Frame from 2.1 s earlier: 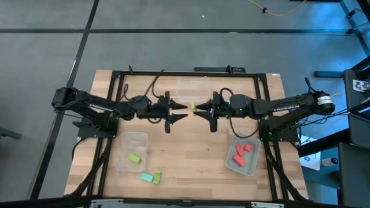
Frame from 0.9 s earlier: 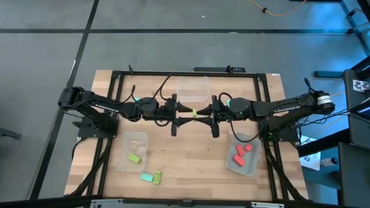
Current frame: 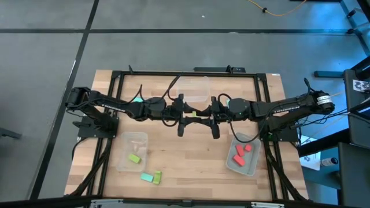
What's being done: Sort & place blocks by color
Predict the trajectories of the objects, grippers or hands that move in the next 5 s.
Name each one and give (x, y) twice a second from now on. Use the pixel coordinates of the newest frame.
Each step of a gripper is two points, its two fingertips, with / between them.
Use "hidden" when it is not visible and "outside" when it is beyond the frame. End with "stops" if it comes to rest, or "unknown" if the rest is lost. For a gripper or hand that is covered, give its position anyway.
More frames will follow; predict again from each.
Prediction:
green block: (194, 115) (194, 115) (180, 114) (164, 113) hidden hidden hidden hidden hidden hidden hidden
robot's left gripper: (201, 115)/(201, 121) (200, 115)/(200, 120) (186, 111)/(186, 116) (166, 109)/(166, 113) (164, 108)/(164, 113) (158, 118)/(158, 122) (138, 140)/(138, 144) (136, 144)/(136, 148) (135, 145)/(135, 149) stops
robot's right gripper: (195, 119)/(195, 115) (195, 121)/(195, 113) (206, 112)/(209, 100) (213, 106)/(216, 94) (211, 105)/(212, 93) stops

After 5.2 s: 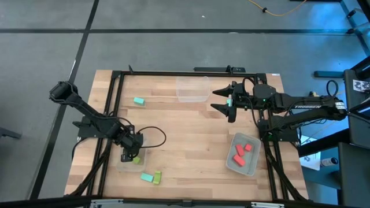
robot's left gripper: (134, 145)/(134, 151) (134, 145)/(133, 151) (133, 146)/(133, 151) (136, 141)/(136, 146) (143, 115)/(144, 120) (147, 98)/(149, 104) (151, 91)/(152, 97) (154, 94)/(154, 100) (153, 93)/(154, 99) stops
robot's right gripper: (211, 105)/(213, 93) (211, 104)/(213, 93) (211, 104)/(213, 93) (211, 105)/(213, 93) (211, 102)/(214, 91) (211, 100)/(214, 89) (211, 102)/(213, 91) (211, 107)/(212, 95) (224, 96)/(235, 92) (225, 105)/(235, 102) (224, 106)/(234, 104)

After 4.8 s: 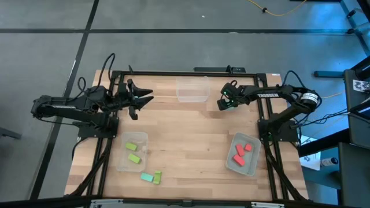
teal arch block: (230, 105) (230, 105) (220, 106) (208, 107) (208, 105) (208, 104) (205, 106) (191, 106) (187, 107) stops
robot's left gripper: (153, 91)/(154, 96) (153, 90)/(154, 95) (152, 90)/(154, 95) (156, 92)/(157, 98) (157, 94)/(158, 100) (157, 95)/(158, 100) (157, 95)/(158, 100) (170, 99)/(171, 104) (186, 103)/(187, 111) (190, 105)/(190, 113) (189, 106)/(189, 110)
robot's right gripper: (224, 105)/(234, 102) (227, 107)/(233, 105) (218, 107)/(220, 105) (207, 111)/(207, 107) (207, 107)/(207, 103) (207, 108)/(207, 104) (204, 109)/(204, 105) (190, 109)/(190, 104) (186, 111)/(186, 106) stops

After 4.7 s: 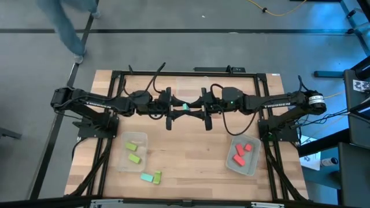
teal arch block: (186, 108) (185, 107) (168, 103) (163, 101) (162, 100) (165, 98) (179, 87) hidden hidden hidden (186, 94)
robot's left gripper: (190, 105)/(190, 111) (187, 105)/(187, 110) (169, 97)/(170, 102) (163, 96)/(163, 101) (163, 95)/(163, 100) (163, 94)/(164, 99) (182, 85)/(183, 88) (189, 82)/(191, 84) (187, 88)/(190, 91) (187, 88)/(190, 92) (188, 82)/(192, 86)
robot's right gripper: (186, 113)/(186, 108) (186, 112)/(186, 107) (200, 107)/(202, 95) (209, 104)/(210, 93) (209, 104)/(210, 93) (209, 103)/(210, 92) (209, 99)/(211, 88) stops

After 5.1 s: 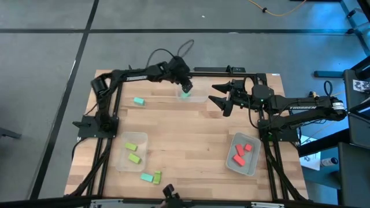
robot's left gripper: (189, 79)/(192, 83) (183, 75)/(184, 80) (160, 97)/(158, 105) (156, 98)/(155, 105) (156, 96)/(155, 103) (156, 97)/(155, 104) (154, 90)/(156, 96) (138, 102)/(141, 107) (140, 99)/(140, 106) (141, 97)/(140, 105) (140, 100)/(139, 107)
robot's right gripper: (209, 96)/(212, 86) (209, 98)/(212, 86) (208, 98)/(212, 87) (209, 109)/(209, 95) stops

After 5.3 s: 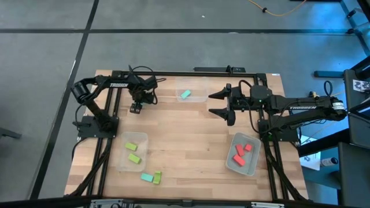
teal rectangular block: (139, 101) hidden (165, 86) (167, 91) (169, 97) (177, 95) (189, 79) hidden hidden (183, 91) (183, 91)
robot's left gripper: (141, 101)/(139, 108) (143, 101)/(142, 105) (169, 83)/(170, 86) (174, 101)/(175, 106) (174, 102)/(175, 107) (182, 93)/(183, 98) (189, 78)/(190, 82) (187, 86)/(189, 89) (185, 85)/(188, 89) (187, 80)/(190, 85) (185, 78)/(187, 85)

